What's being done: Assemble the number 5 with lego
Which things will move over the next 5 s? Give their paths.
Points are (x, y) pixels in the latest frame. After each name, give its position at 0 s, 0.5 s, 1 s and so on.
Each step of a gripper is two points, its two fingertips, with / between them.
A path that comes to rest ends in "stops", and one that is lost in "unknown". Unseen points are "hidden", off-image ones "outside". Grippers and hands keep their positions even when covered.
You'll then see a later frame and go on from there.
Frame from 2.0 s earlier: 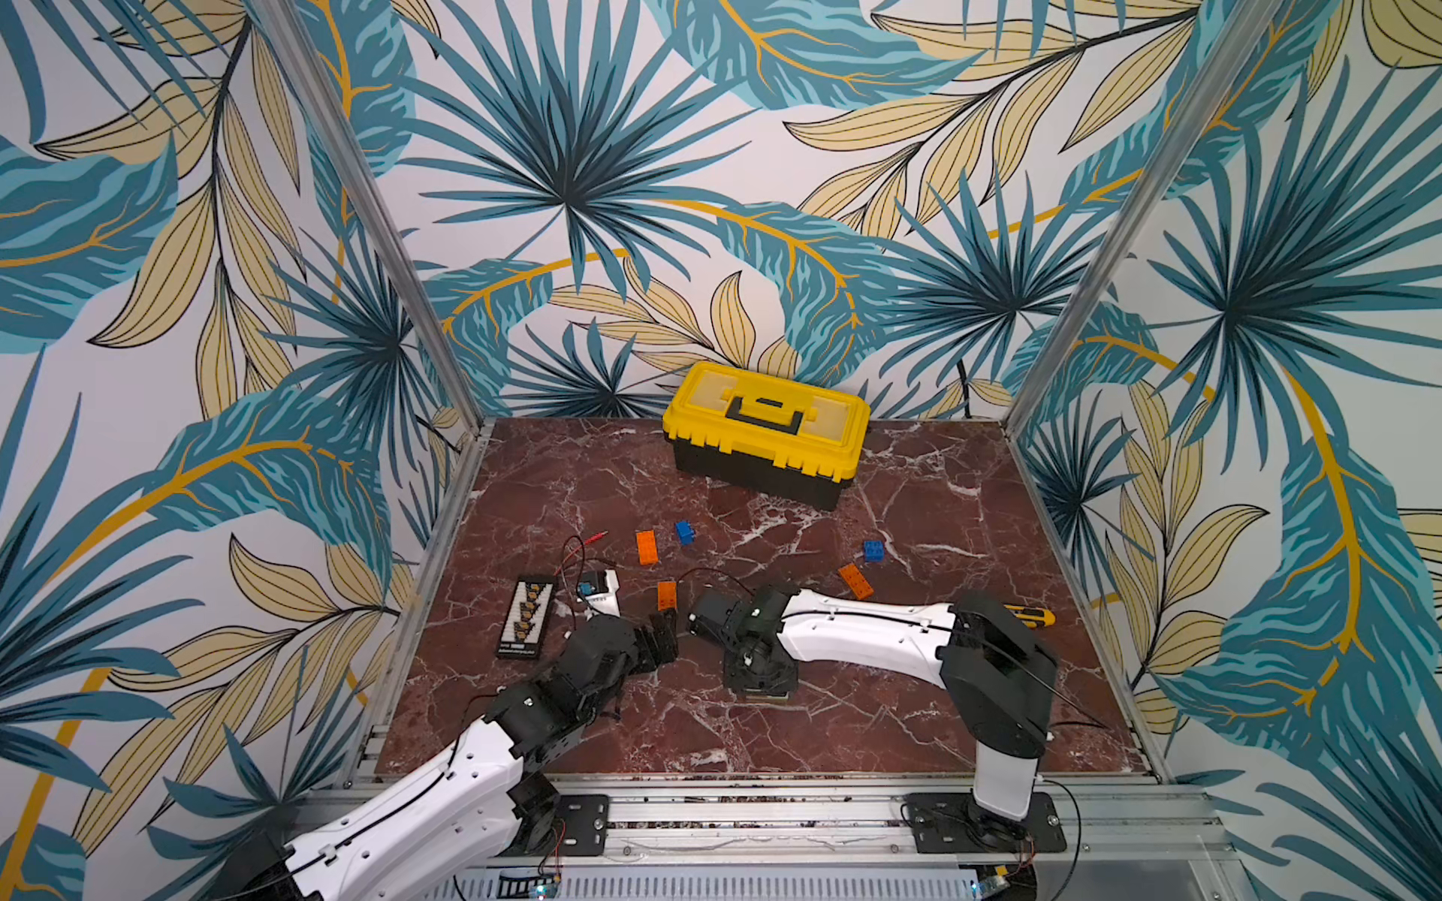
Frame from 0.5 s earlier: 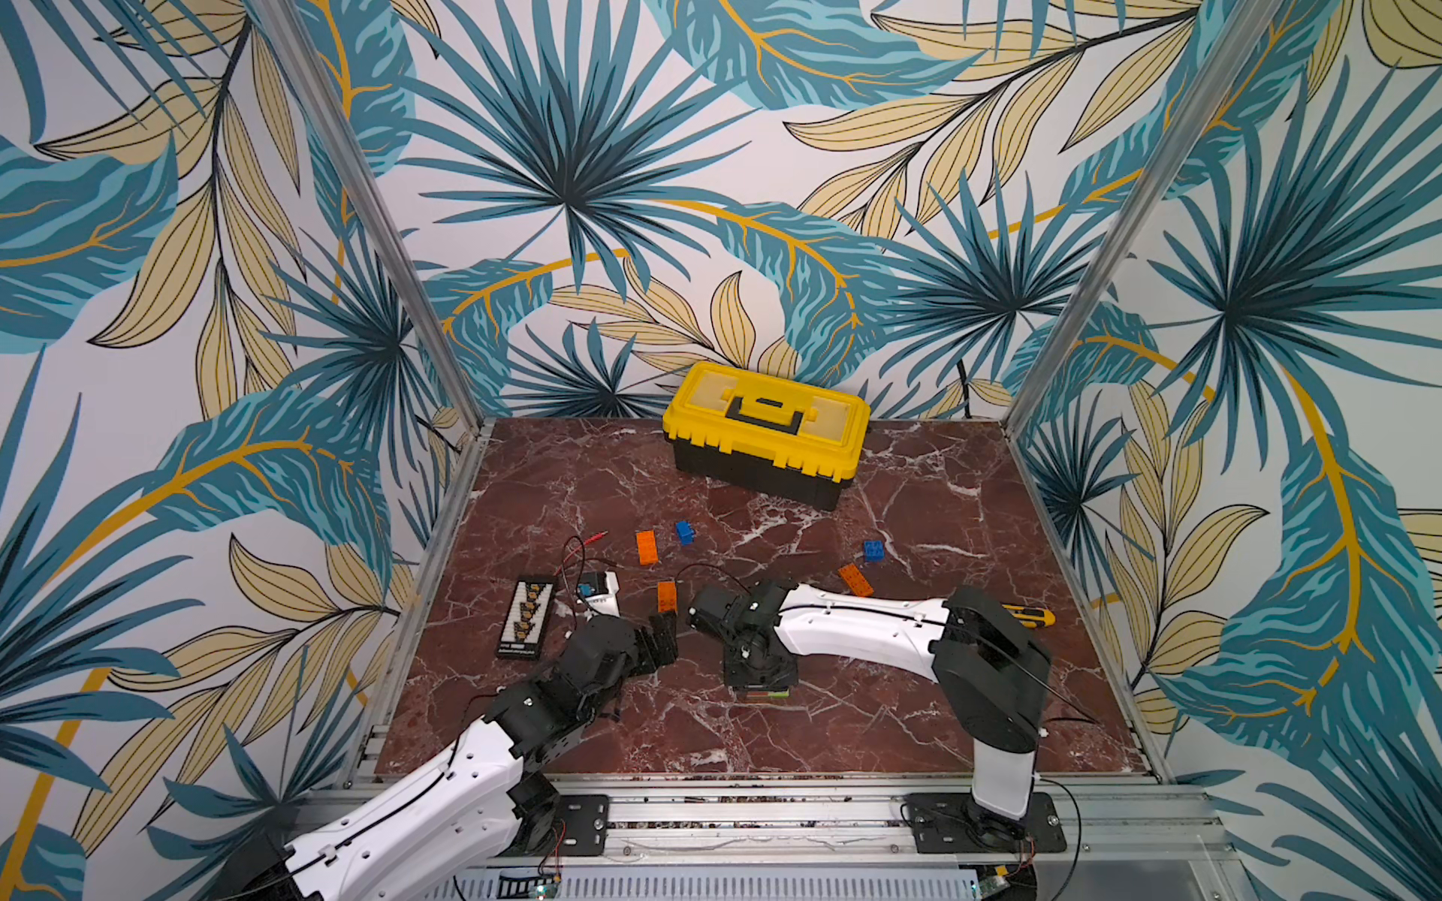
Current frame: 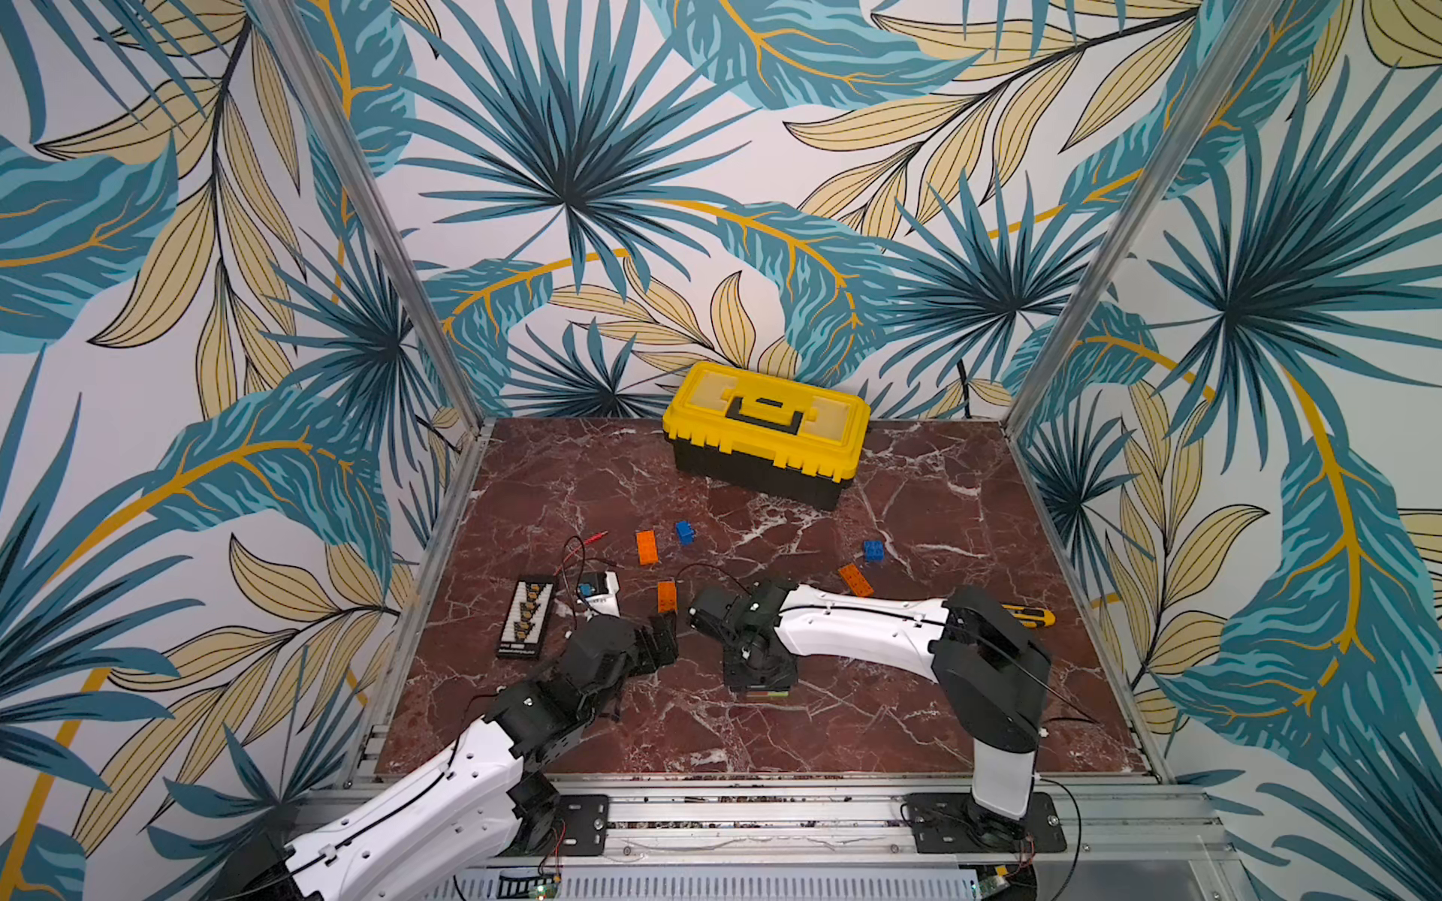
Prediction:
robot's left gripper: (619, 626)/(673, 615) (621, 629)/(674, 618) (621, 629)/(675, 618) (624, 630)/(677, 620) (630, 629)/(684, 621) (633, 631)/(687, 623) (633, 631)/(687, 623) (639, 622)/(694, 617) (701, 596)/(755, 601) (759, 609)/(812, 624) (759, 610)/(813, 624)
robot's right gripper: (743, 681)/(769, 681) (747, 681)/(767, 681) (748, 685)/(768, 685) (745, 683)/(767, 682) (742, 677)/(768, 676) (745, 677)/(764, 676) (746, 678)/(764, 678) (742, 660)/(773, 660) (865, 621)/(903, 638) (910, 638)/(948, 659) (870, 632)/(902, 651)

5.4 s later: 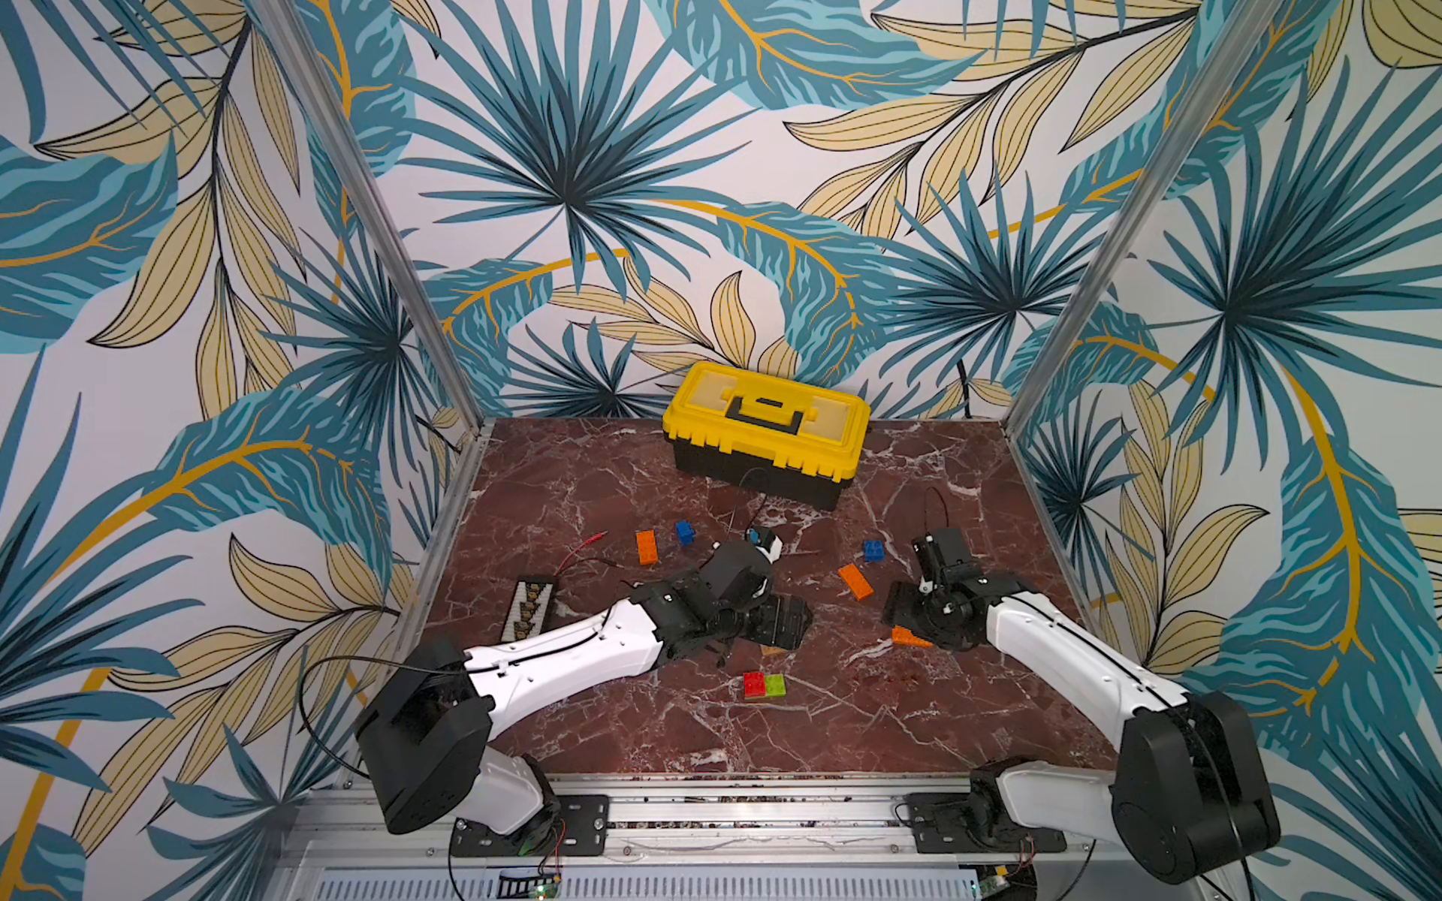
long orange brick: (912, 635) (912, 635) (910, 637) (910, 637) (868, 653) (865, 655) (865, 653) (856, 646) hidden hidden hidden
robot's left gripper: (757, 605)/(812, 619) (760, 602)/(815, 616) (760, 602)/(815, 616) (759, 600)/(814, 614) (747, 590)/(803, 603) (746, 590)/(802, 603) (741, 594)/(797, 606) (700, 601)/(758, 607) (658, 623)/(714, 621) (649, 639)/(702, 634) (655, 639)/(706, 634)
robot's right gripper: (886, 613)/(926, 628) (891, 626)/(936, 638) (884, 630)/(928, 639) (886, 635)/(924, 641) (845, 654)/(884, 658) (842, 651)/(885, 658) (847, 651)/(884, 657) (824, 644)/(862, 649) (754, 667)/(794, 667) (747, 675)/(787, 673) (745, 680)/(785, 678)

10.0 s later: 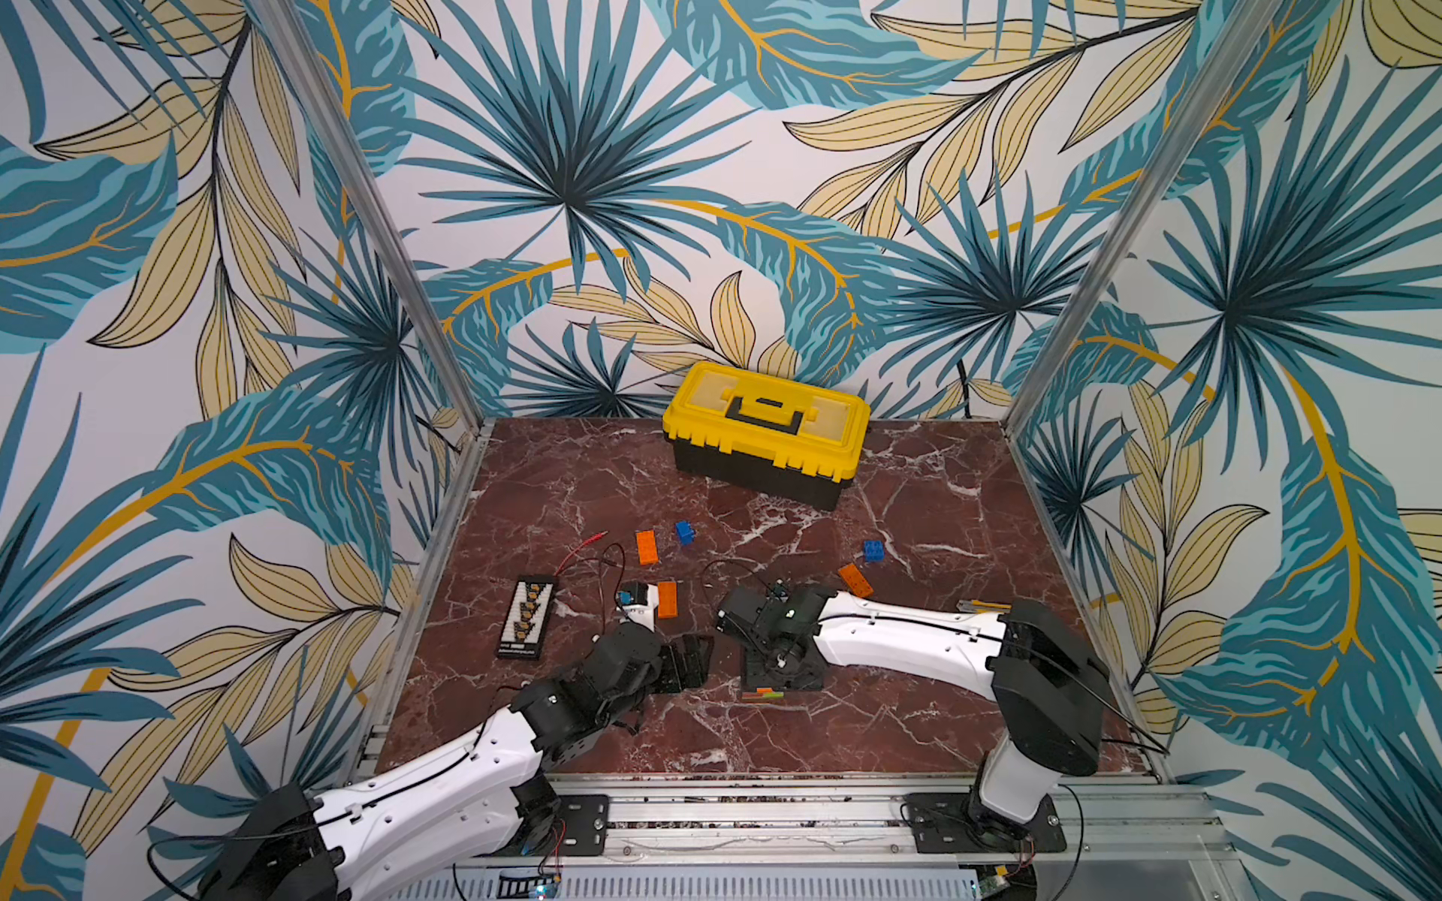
robot's left gripper: (660, 645)/(712, 641) (657, 648)/(709, 643) (651, 647)/(705, 641) (649, 645)/(702, 639) (650, 631)/(704, 625) (644, 615)/(699, 611) (643, 616)/(697, 611) (637, 624)/(690, 617) stops
robot's right gripper: (754, 678)/(798, 677) (755, 678)/(798, 678) (754, 678)/(797, 677) (752, 677)/(796, 676) (744, 675)/(788, 675) (745, 652)/(804, 655) (738, 650)/(798, 654) (730, 662)/(791, 660) (725, 680)/(780, 674) stops

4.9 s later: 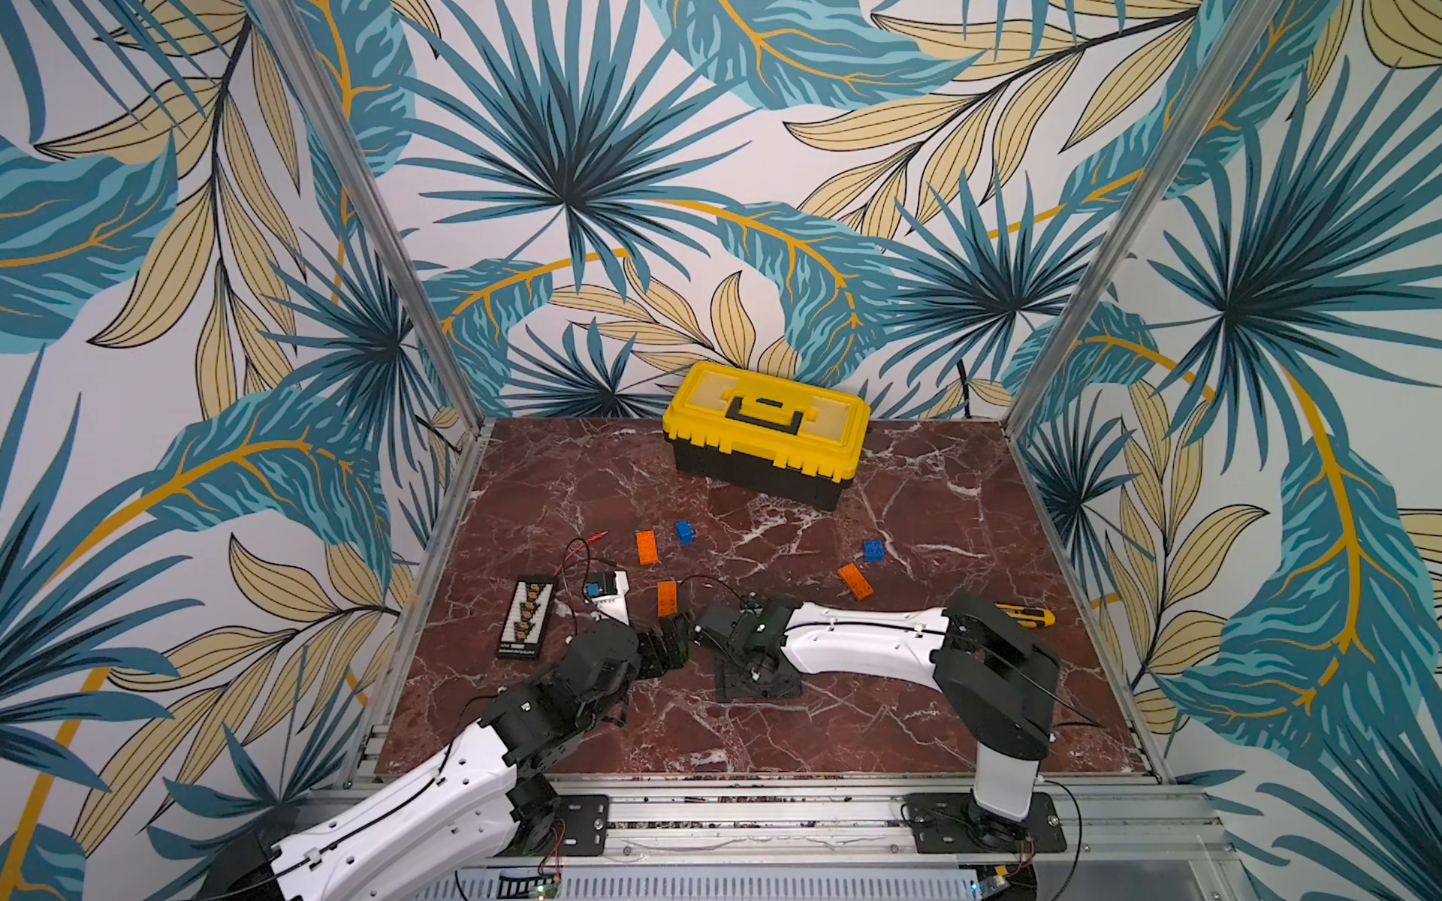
robot's left gripper: (633, 624)/(686, 616) (633, 625)/(687, 616) (633, 625)/(687, 616) (635, 626)/(688, 618) (659, 631)/(712, 627) (691, 634)/(741, 628) stops
robot's right gripper: (729, 688)/(776, 685) (730, 687)/(776, 682) (733, 686)/(773, 682) (736, 683)/(775, 679) (762, 632)/(802, 629) stops

